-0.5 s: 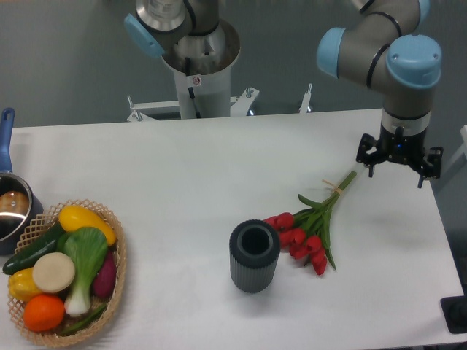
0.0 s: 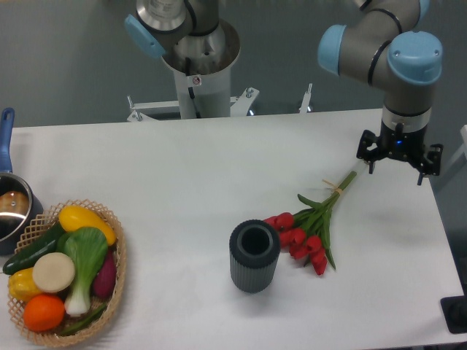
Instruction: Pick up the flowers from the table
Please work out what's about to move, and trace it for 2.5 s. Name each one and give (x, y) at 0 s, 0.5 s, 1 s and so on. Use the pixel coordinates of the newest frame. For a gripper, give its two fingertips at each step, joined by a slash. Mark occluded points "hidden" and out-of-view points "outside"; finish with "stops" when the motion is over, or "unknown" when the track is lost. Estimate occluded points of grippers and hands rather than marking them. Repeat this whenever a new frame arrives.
bouquet of red tulips: (311, 227) (311, 227) (311, 227) (311, 227) (329, 229) (355, 223)
gripper: (420, 181)/(375, 171) (382, 190)/(342, 179) (348, 213)/(313, 197) (334, 225)/(301, 207) (328, 222)/(328, 222) (363, 207)/(363, 207)

